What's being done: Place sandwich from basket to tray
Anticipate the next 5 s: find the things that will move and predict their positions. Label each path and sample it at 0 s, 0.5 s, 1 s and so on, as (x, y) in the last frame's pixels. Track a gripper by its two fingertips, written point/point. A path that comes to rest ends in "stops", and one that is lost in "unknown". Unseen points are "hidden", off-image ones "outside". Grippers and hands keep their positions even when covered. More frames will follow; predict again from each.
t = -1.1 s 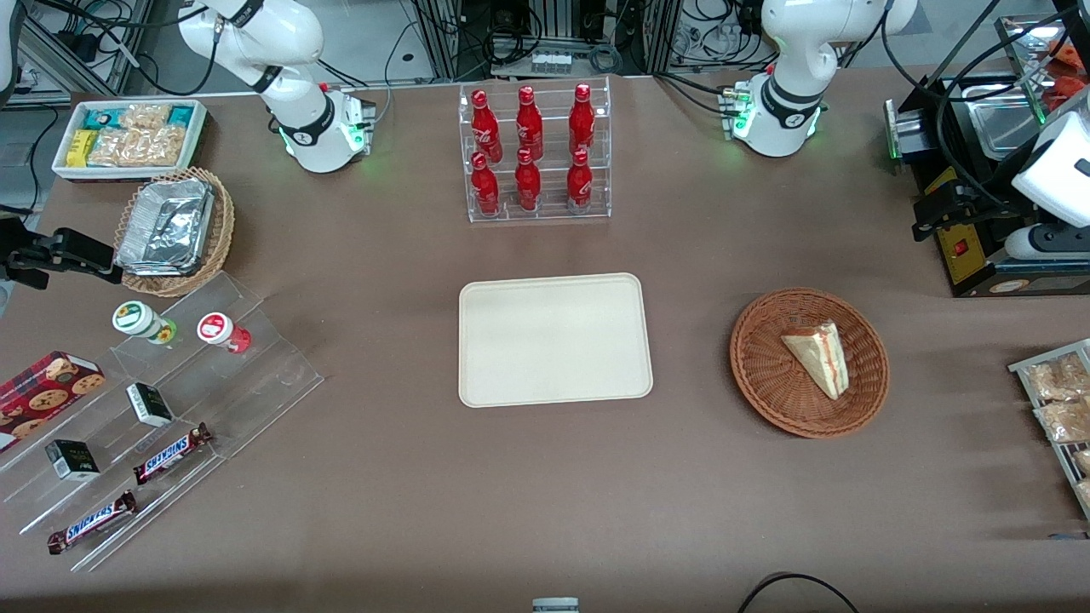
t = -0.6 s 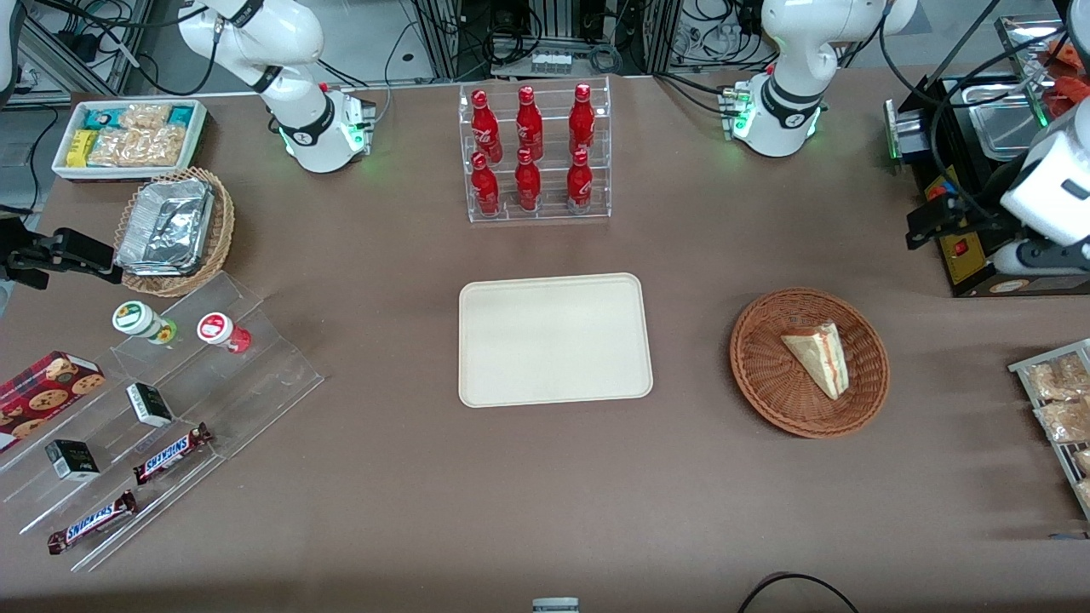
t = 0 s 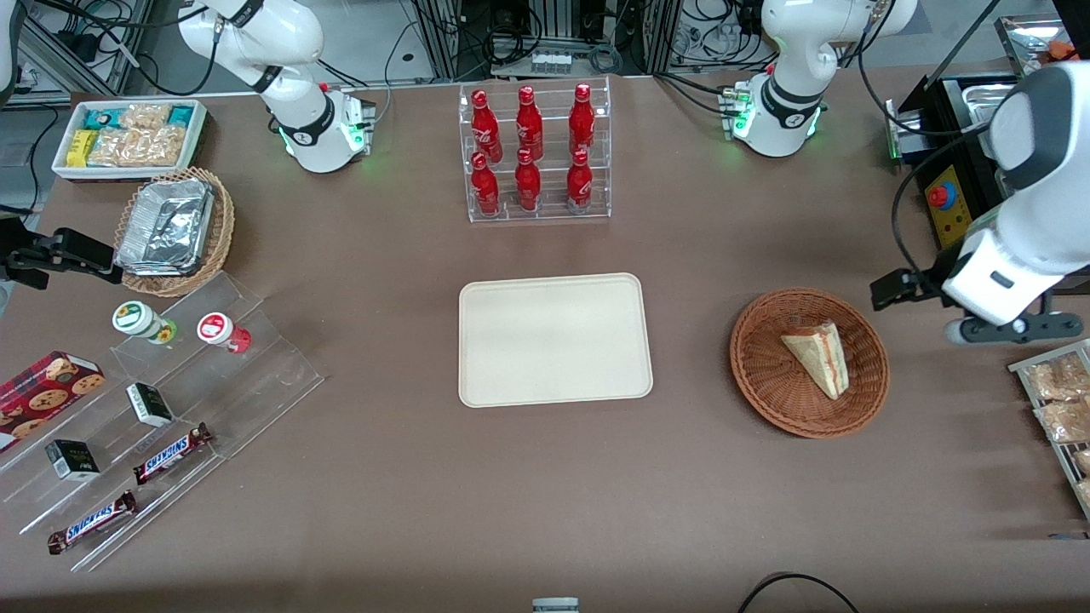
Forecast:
triangular sandwich: (819, 358) (819, 358) (819, 358) (819, 358) (819, 358) (819, 358) (817, 359) (810, 358) (799, 351) (706, 347) (606, 346)
gripper: (877, 305)/(940, 301) (849, 332)/(904, 322) (829, 343)/(877, 327) (814, 341)/(858, 326) (806, 344)/(849, 329) (800, 349)/(842, 334) (806, 346)/(827, 339) (818, 343)/(827, 340) (801, 328)/(810, 326) (698, 320)/(707, 319) (601, 320)/(609, 320)

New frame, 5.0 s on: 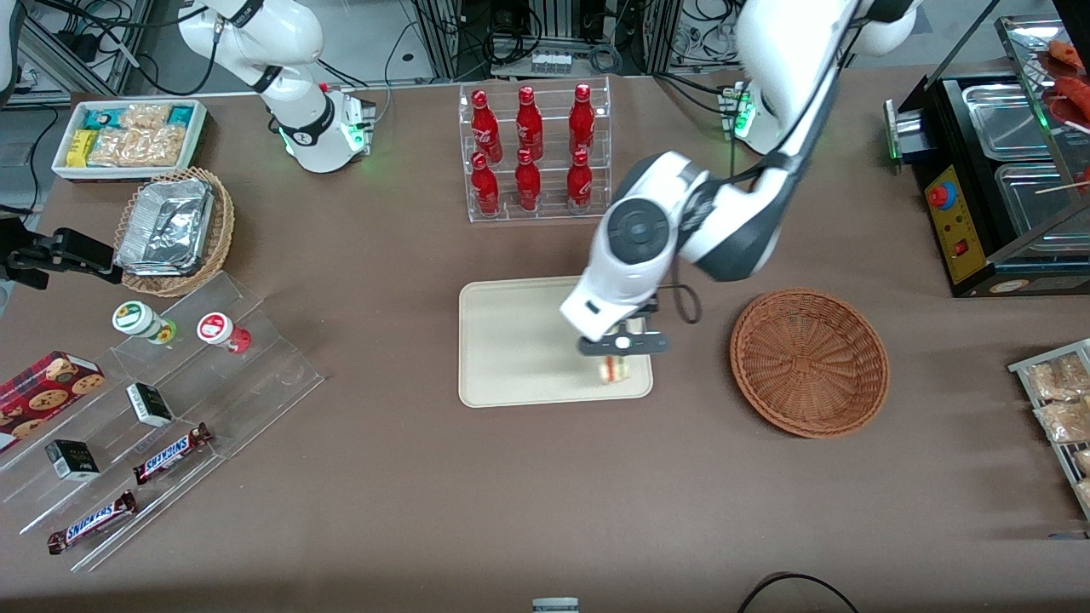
triangular sandwich: (610, 346) (556, 346) (547, 341) stops
gripper: (607, 320)/(615, 320) (554, 324)/(562, 324) (544, 321)/(552, 322) (539, 321)/(559, 323) (535, 327)/(584, 325) (587, 317)/(643, 305) (666, 295)/(727, 284) (760, 276)/(828, 270) (851, 261)/(923, 257) (874, 253)/(944, 251) (877, 241)/(946, 240)

